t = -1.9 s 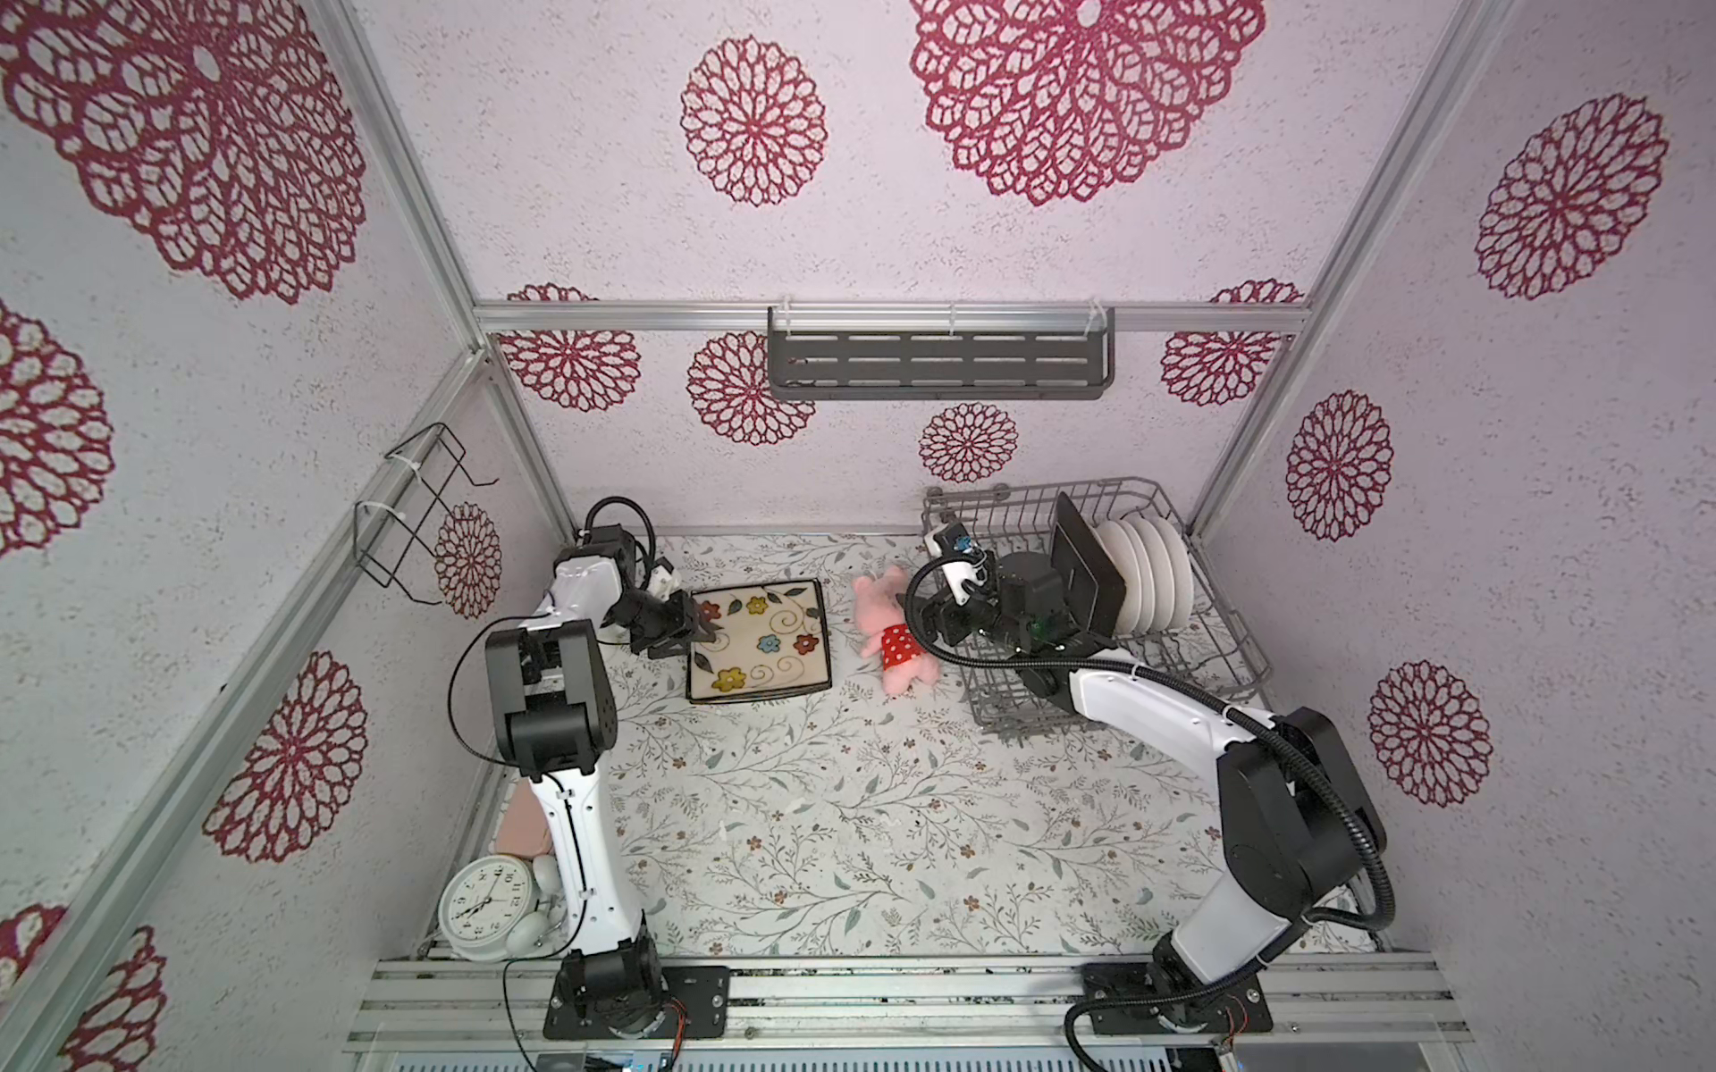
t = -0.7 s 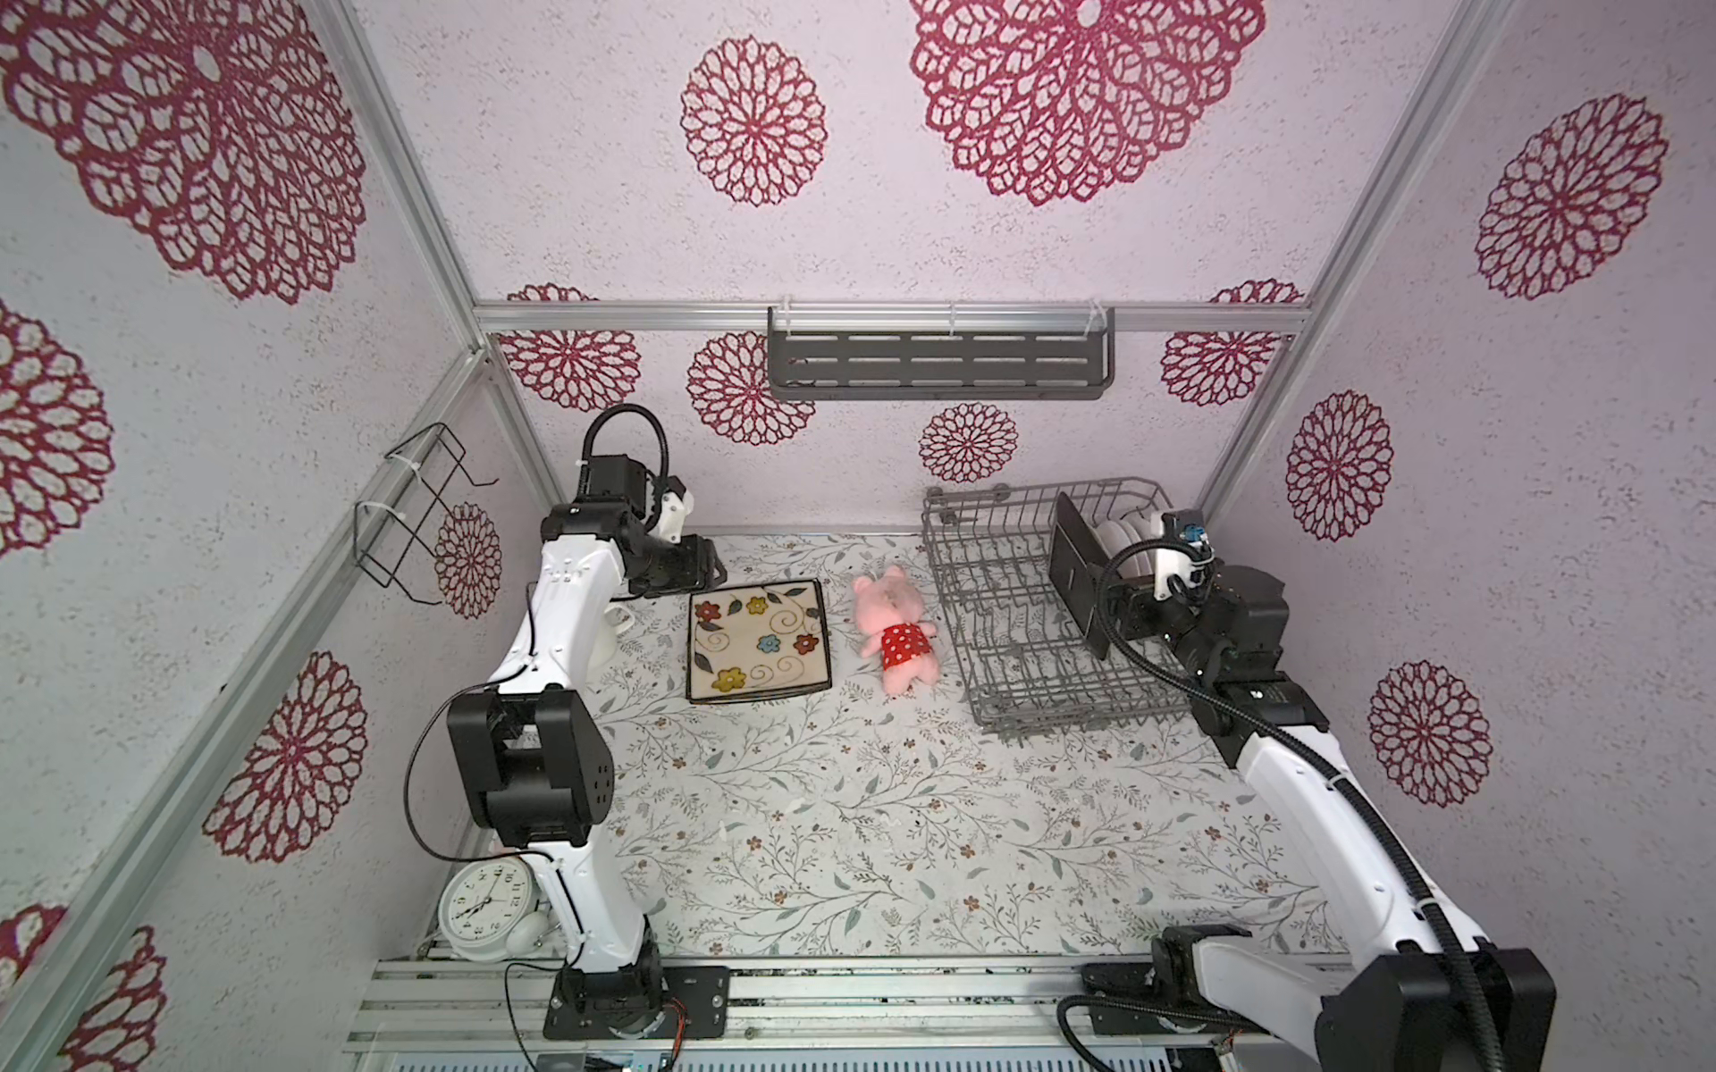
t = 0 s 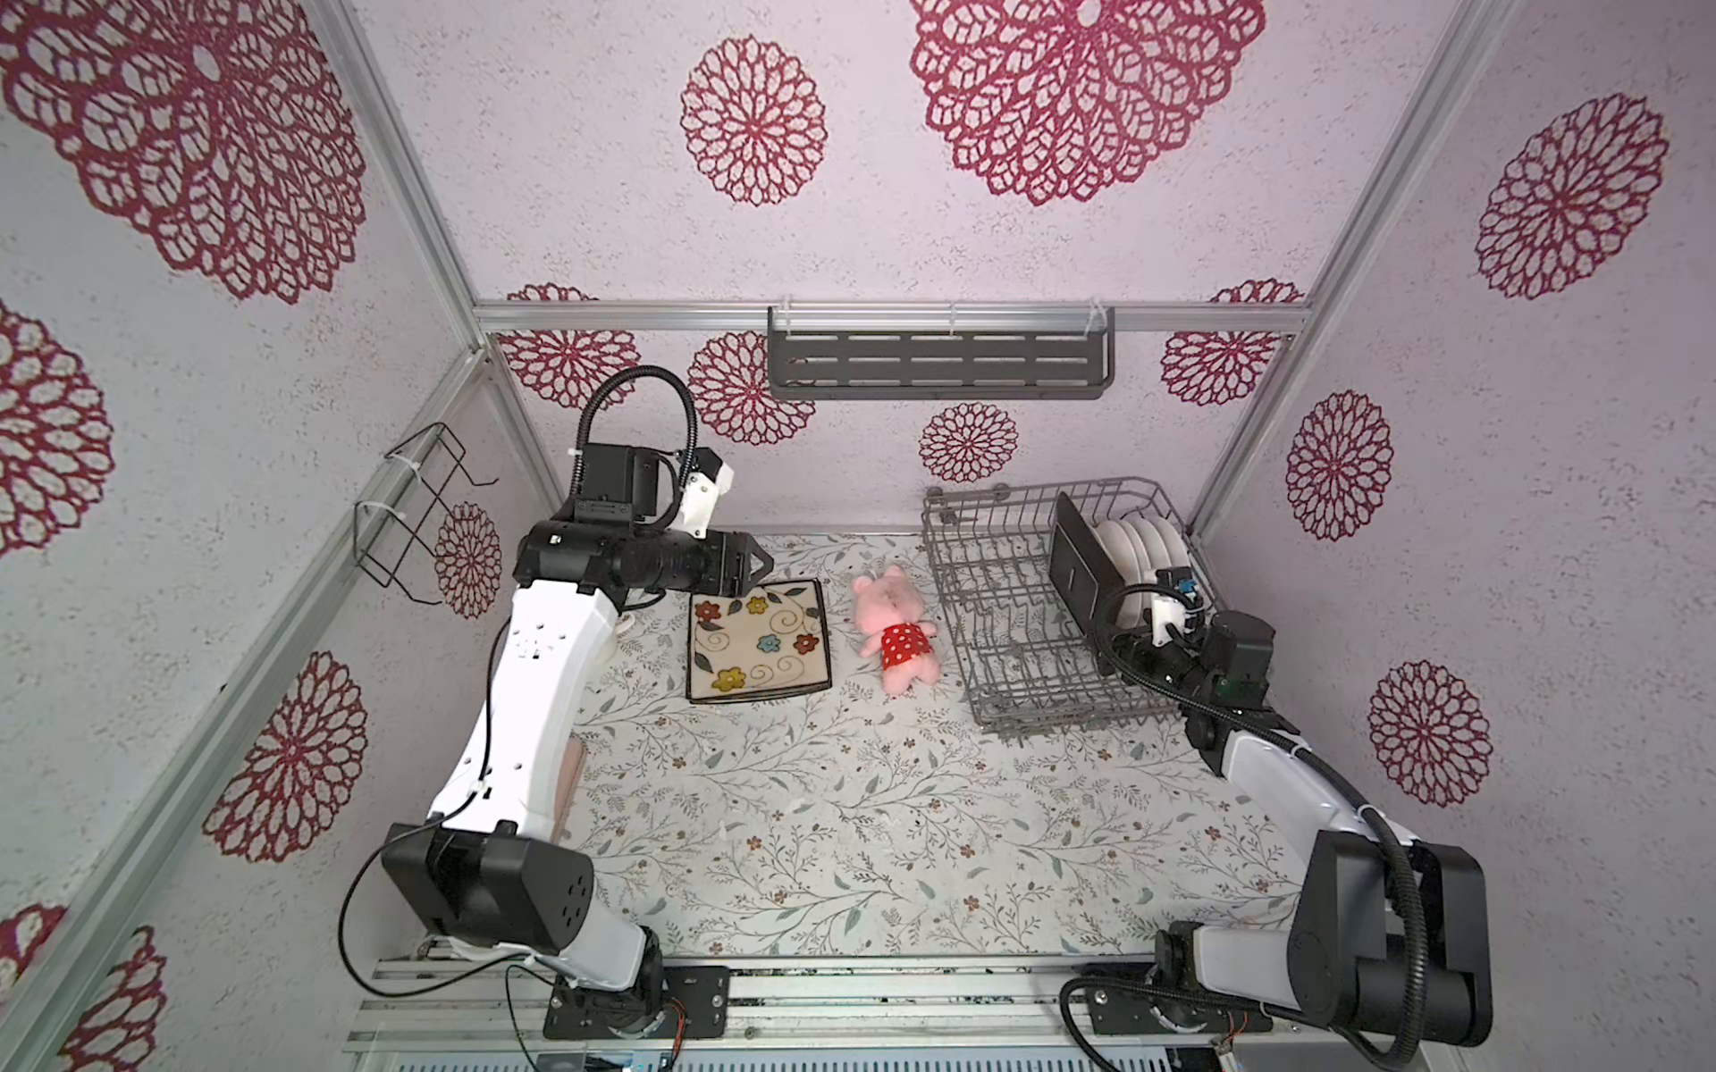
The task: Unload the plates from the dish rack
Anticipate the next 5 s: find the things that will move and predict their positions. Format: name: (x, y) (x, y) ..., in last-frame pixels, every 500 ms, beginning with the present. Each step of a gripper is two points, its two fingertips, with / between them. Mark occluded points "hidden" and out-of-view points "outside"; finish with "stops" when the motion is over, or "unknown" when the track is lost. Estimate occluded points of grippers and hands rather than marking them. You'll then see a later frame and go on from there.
black square plate: (1086, 568) (1086, 568) (1086, 568) (1082, 568) (1079, 568) (1081, 565) (1083, 563) (1083, 559) (1060, 559) (1014, 558) (972, 547)
robot's left gripper: (727, 560)/(768, 564) (736, 575)/(792, 594) (737, 564)/(793, 588) (743, 568)/(797, 590) (744, 563)/(798, 585) (747, 566)/(800, 586) (748, 567)/(800, 587) (744, 581)/(796, 602) (734, 584)/(788, 609) (722, 585)/(779, 611) (728, 563)/(782, 580)
robot's right gripper: (1088, 624)/(1145, 613) (1084, 610)/(1137, 597) (1075, 613)/(1116, 600) (1070, 602)/(1103, 589) (1067, 592)/(1088, 583) (1082, 583)/(1091, 579) (1083, 582)/(1091, 578) (1084, 578)/(1093, 575) (1065, 573)/(1074, 569) (1029, 577)/(1038, 571) (987, 590)/(995, 580)

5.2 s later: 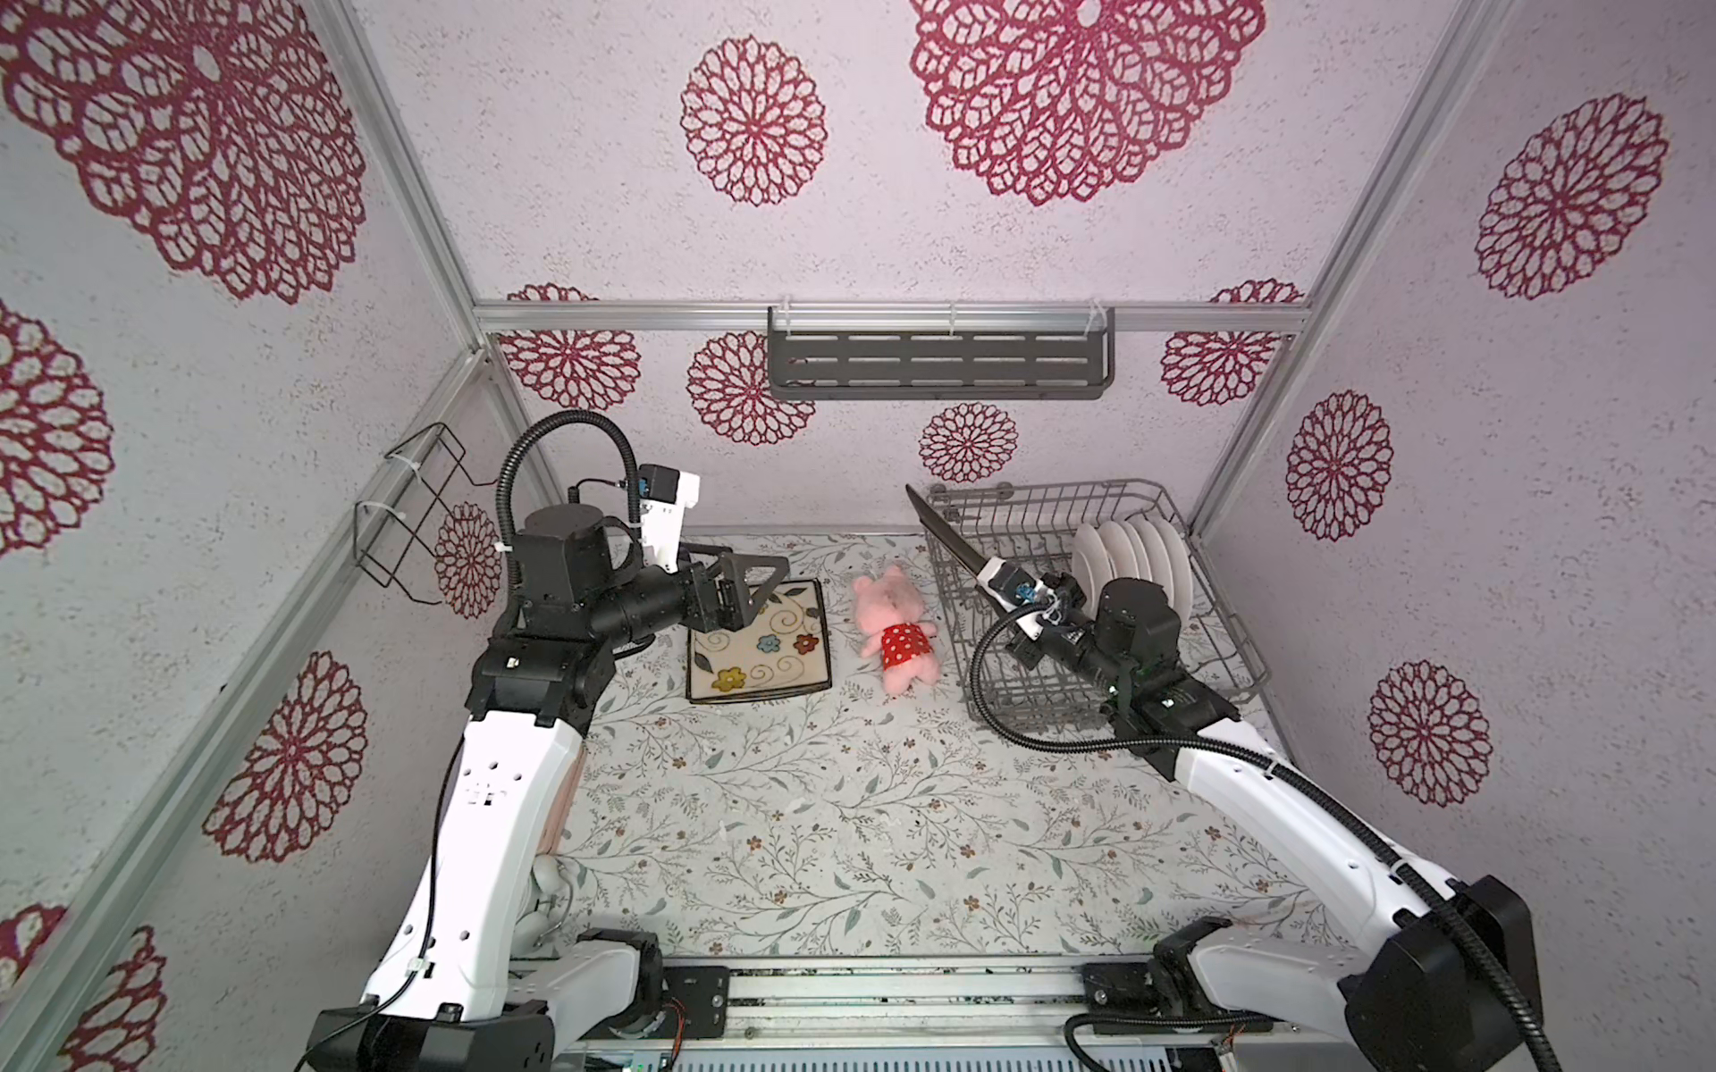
black square plate: (960, 541) (914, 567) (866, 580) (839, 569) (827, 561) (820, 565) (820, 570) (810, 579) (753, 576) (759, 592) (754, 592)
robot's left gripper: (733, 554)/(785, 564) (742, 560)/(787, 547) (757, 568)/(796, 551) (764, 578)/(801, 559) (771, 579)/(804, 563) (783, 589)/(786, 585) (784, 587)/(788, 582) (768, 589)/(773, 585) (718, 585)/(723, 581) stops
robot's right gripper: (977, 587)/(985, 577) (918, 611)/(924, 599) (863, 615)/(868, 605) (822, 615)/(827, 606) (808, 600)/(813, 592) (802, 614)/(804, 606) (801, 614)/(805, 603) (788, 660)/(809, 603) (870, 593)/(917, 532) (920, 569)/(960, 546) (915, 584)/(948, 567)

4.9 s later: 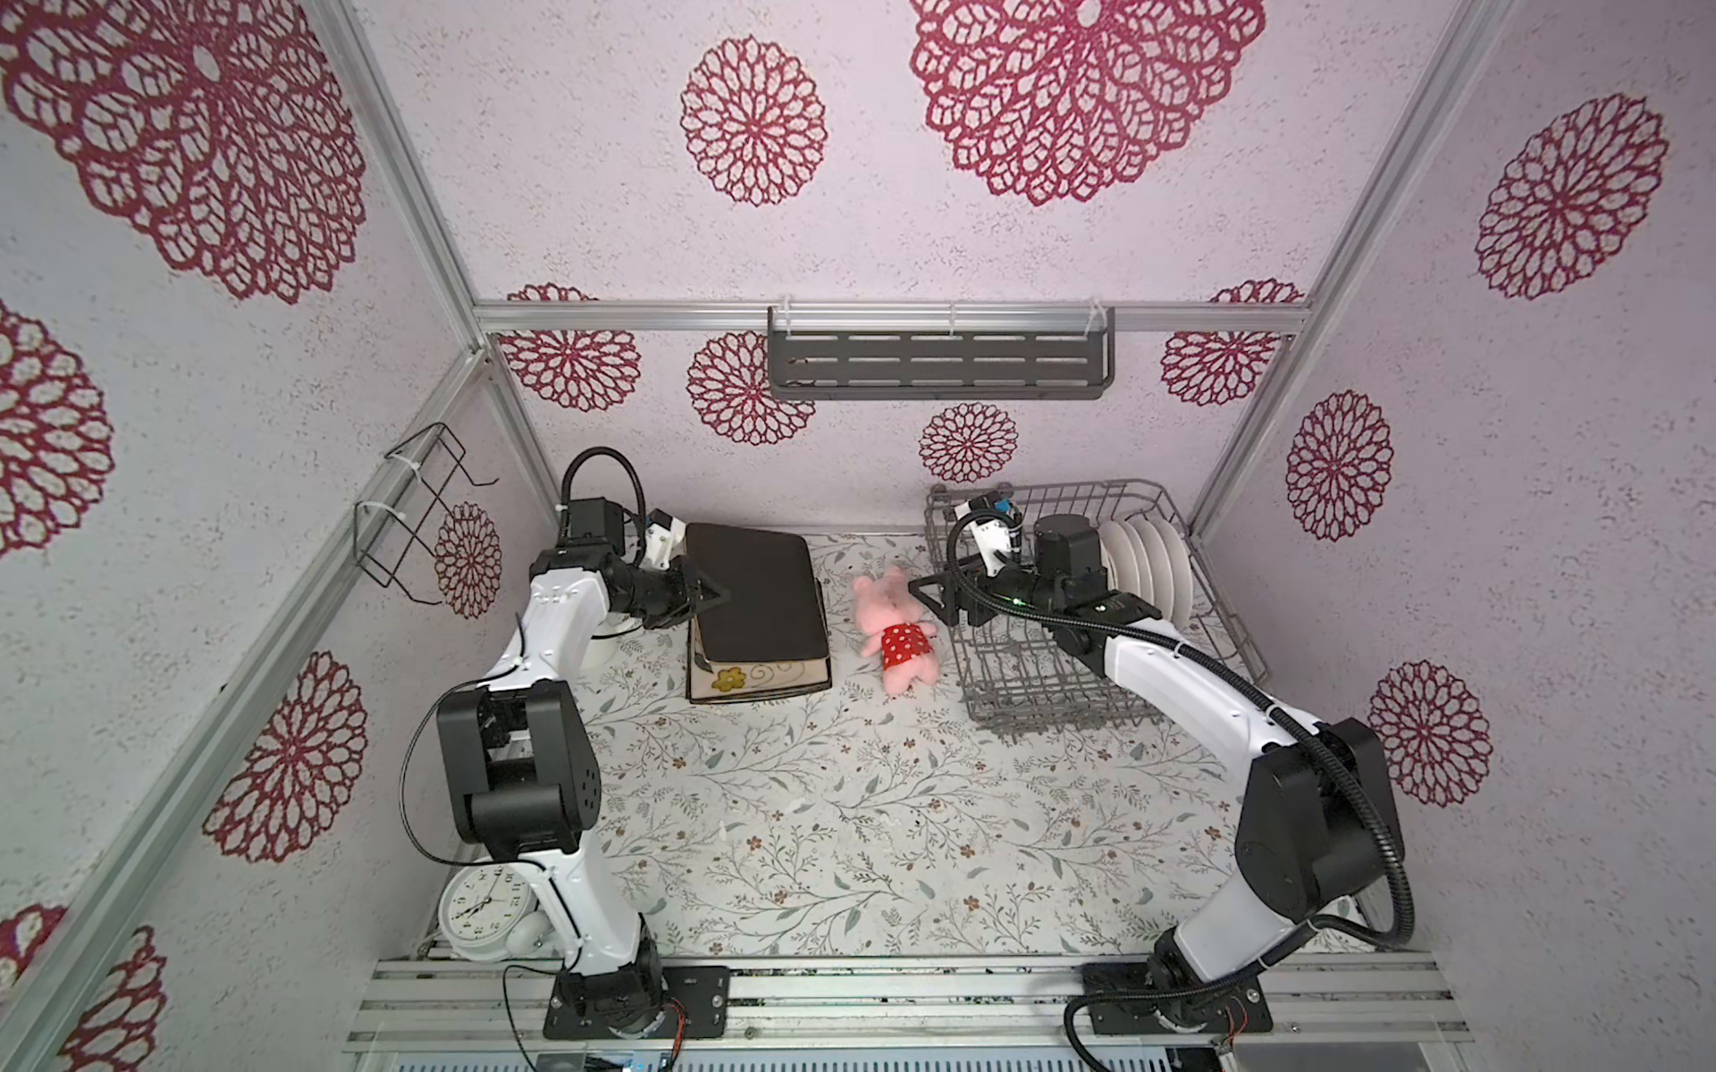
black square plate: (756, 592) (745, 592) (751, 603) (746, 612) (744, 617) (742, 624) (740, 632) (740, 632) (751, 632) stops
robot's left gripper: (720, 597)/(725, 594) (710, 596)/(715, 593) (717, 606)/(722, 603) (714, 614)/(718, 610) (710, 623)/(714, 618) (707, 629)/(713, 622) (701, 643)/(713, 633) (696, 642)/(710, 632) stops

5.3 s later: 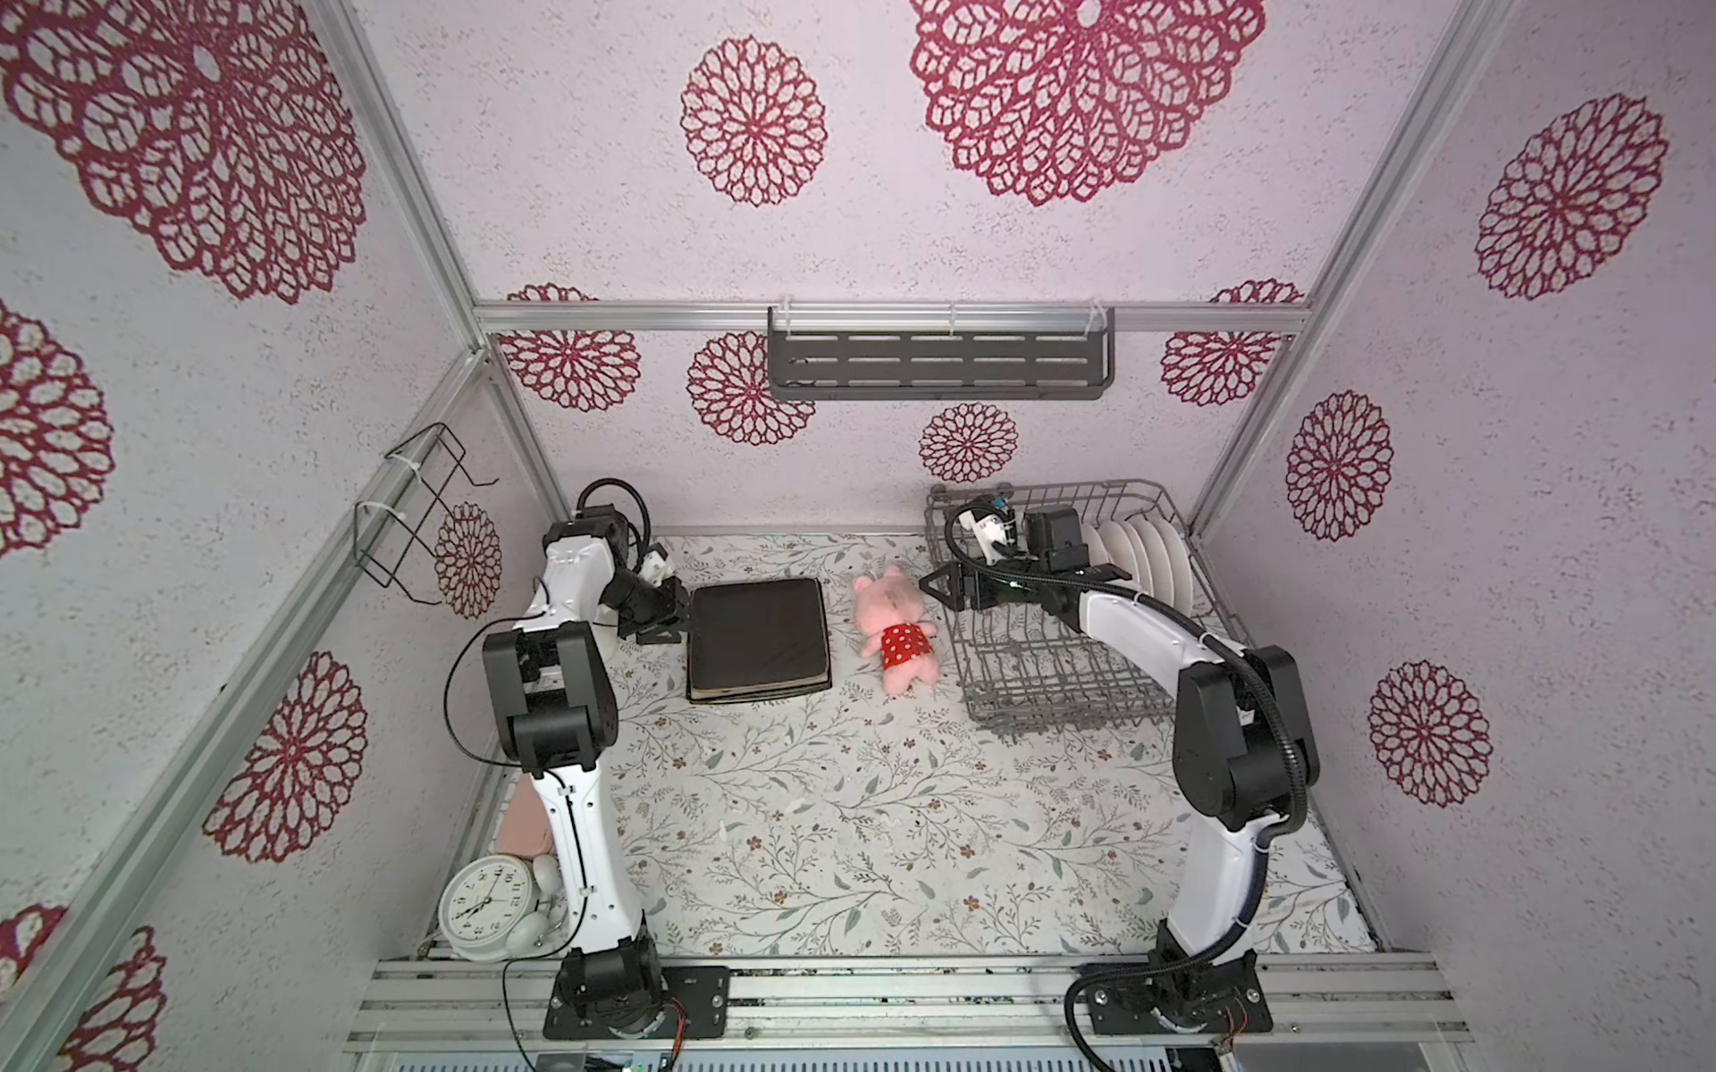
robot's left gripper: (681, 637)/(702, 628) (695, 597)/(738, 590) (736, 597)/(794, 604) (750, 616)/(806, 651) (680, 663)/(753, 705) (623, 711)/(705, 746) (654, 748)/(726, 798) stops
robot's right gripper: (923, 582)/(954, 575) (981, 559)/(1029, 540) (1080, 581)/(1133, 570) (1102, 587)/(1142, 581) (1095, 585)/(1139, 578) (1087, 585)/(1133, 577) (1083, 579)/(1127, 572) (1083, 589)/(1114, 585) (1094, 590)/(1106, 588) stops

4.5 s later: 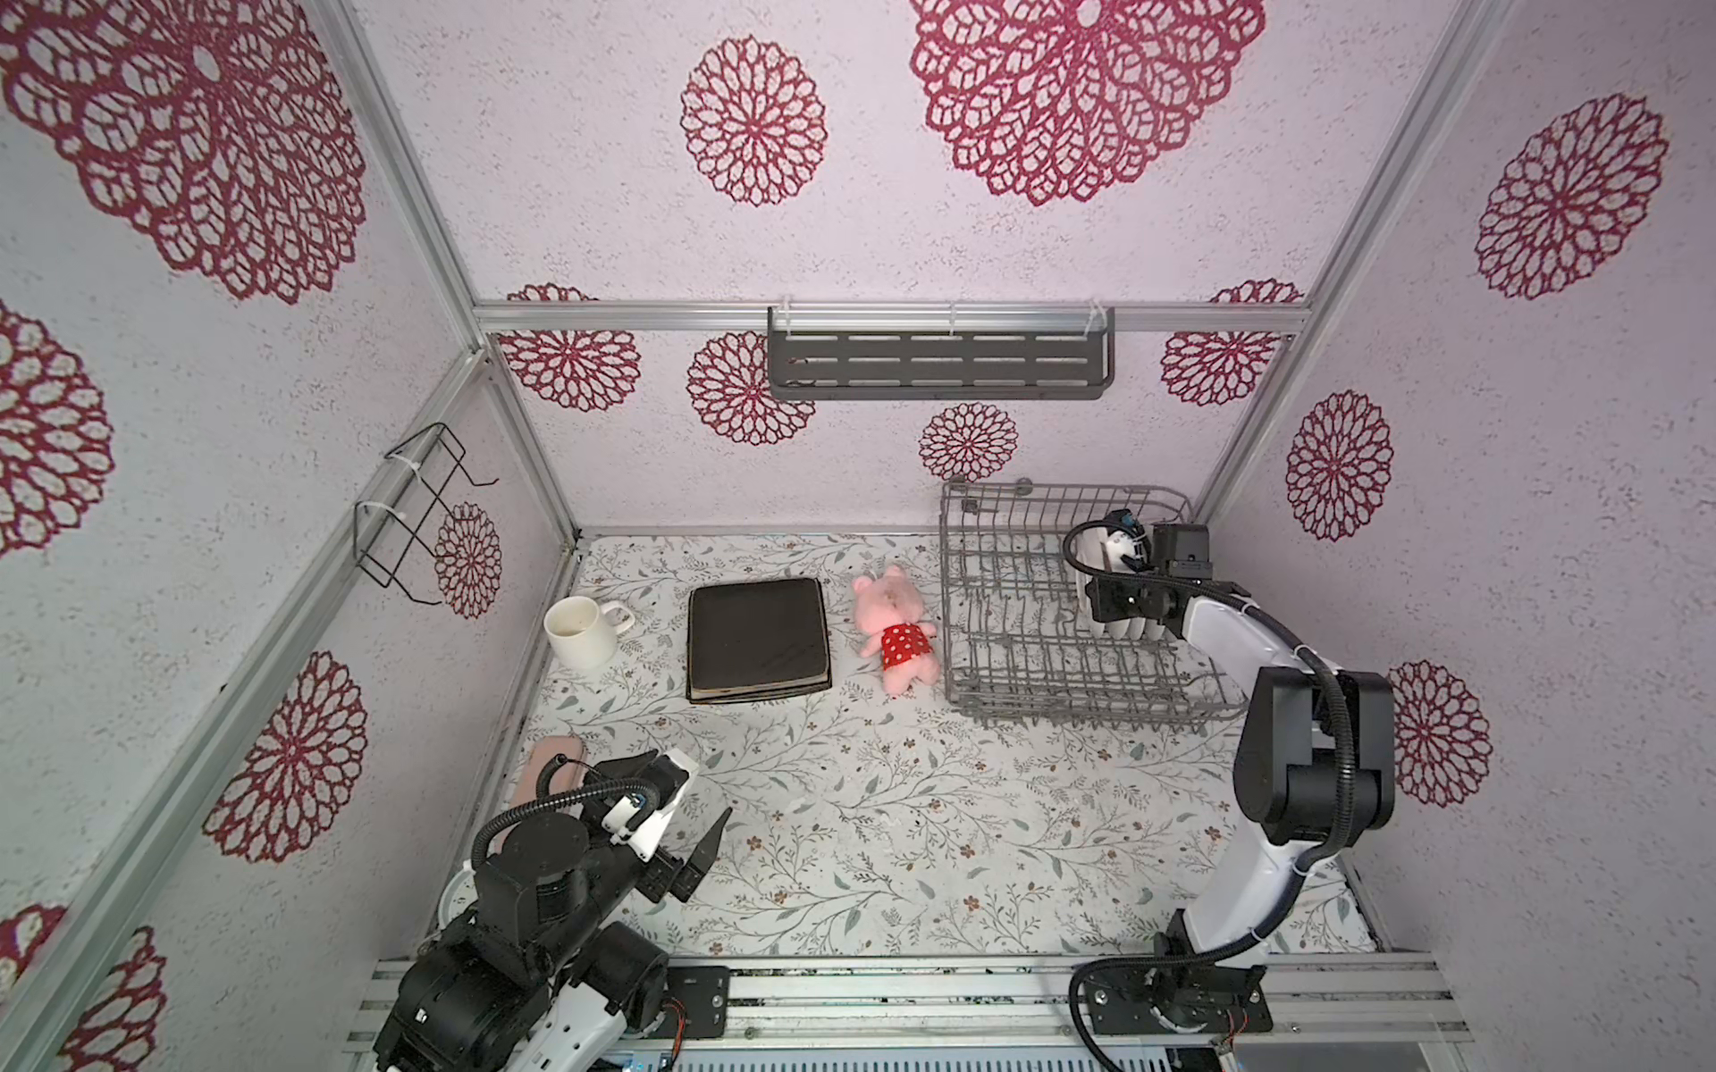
white round plate with orange sunburst: (1099, 579) (1099, 571) (1097, 552) (995, 507) (873, 599) (835, 690) (831, 746) (831, 788) (837, 803) stops
robot's right gripper: (1090, 589)/(1095, 588) (1092, 582)/(1097, 581) (1089, 564)/(1093, 563) (997, 534)/(1001, 530) (888, 643)/(889, 637) (858, 725)/(858, 719) (870, 786)/(869, 782) (864, 823)/(862, 819) (874, 836)/(873, 832) (874, 850)/(868, 839) (875, 869)/(862, 827)

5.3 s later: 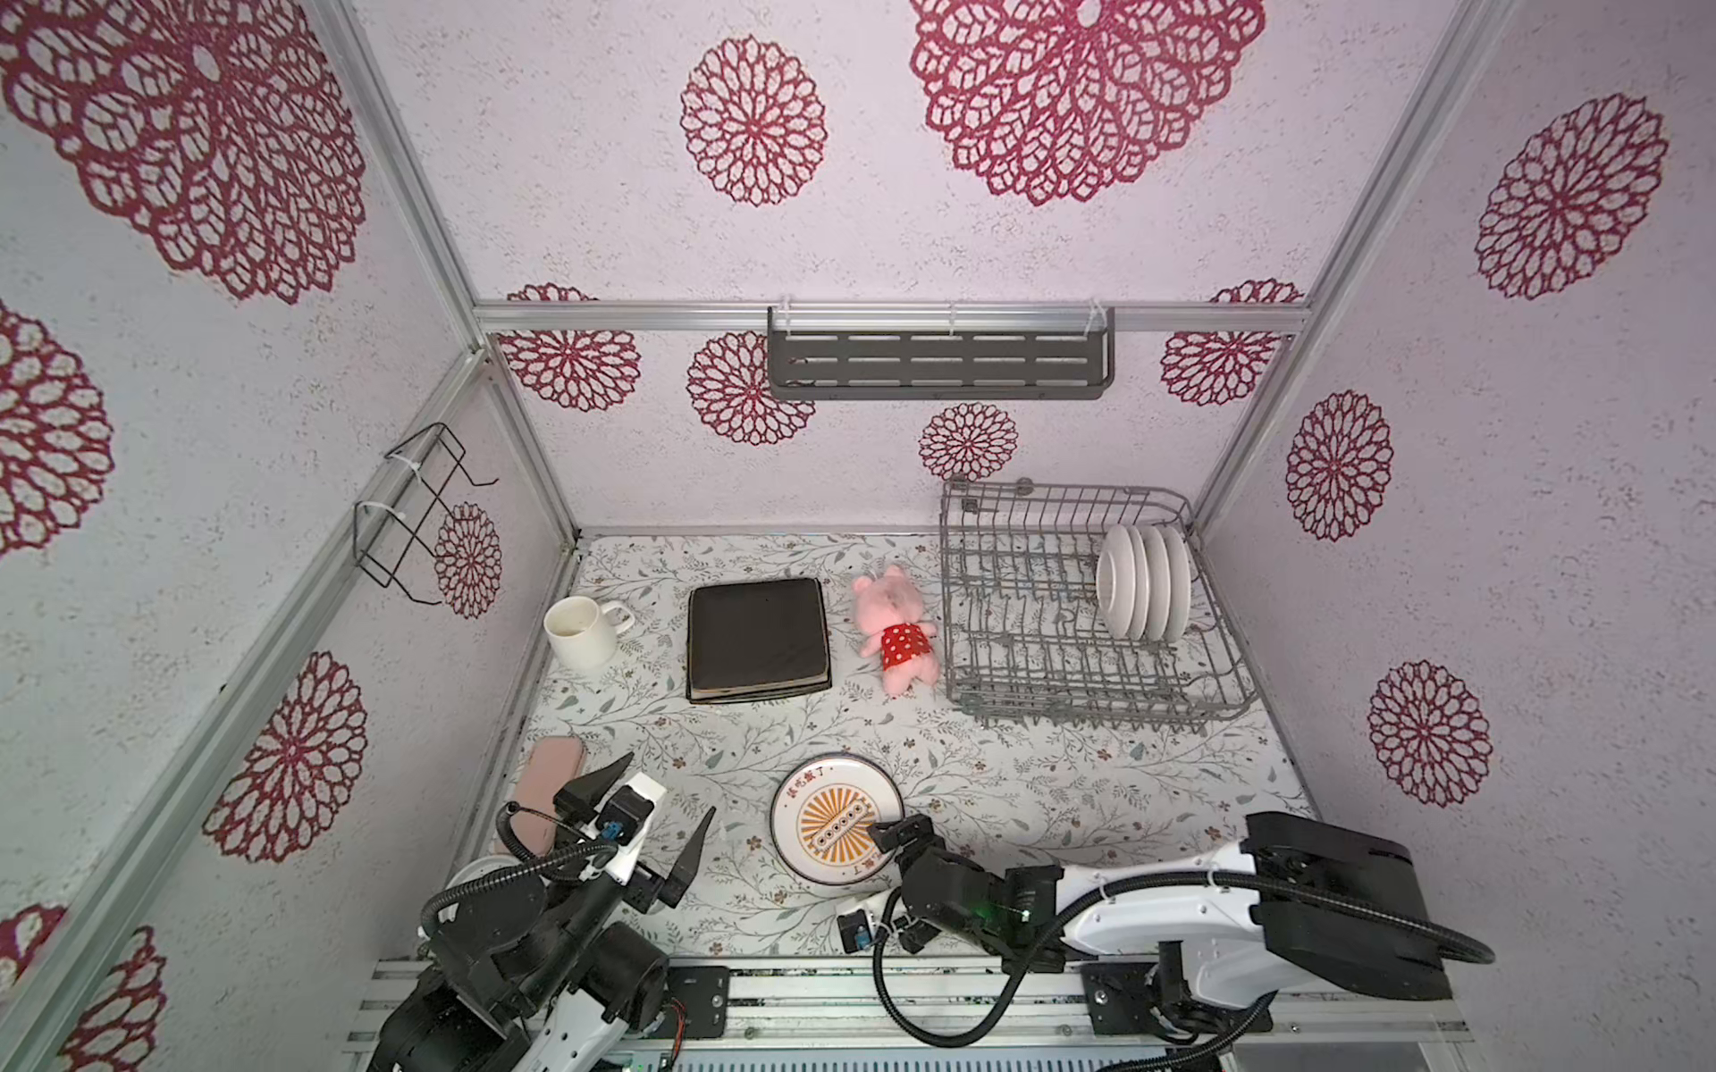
robot's right gripper: (889, 899)/(874, 829) (972, 675)/(1037, 630) (1126, 574)/(1196, 576) (1108, 586)/(1150, 593) (1112, 589)/(1144, 595) (1114, 589)/(1145, 593) (1114, 589)/(1137, 591) (1124, 588)/(1133, 589) (1120, 586)/(1126, 587) stops

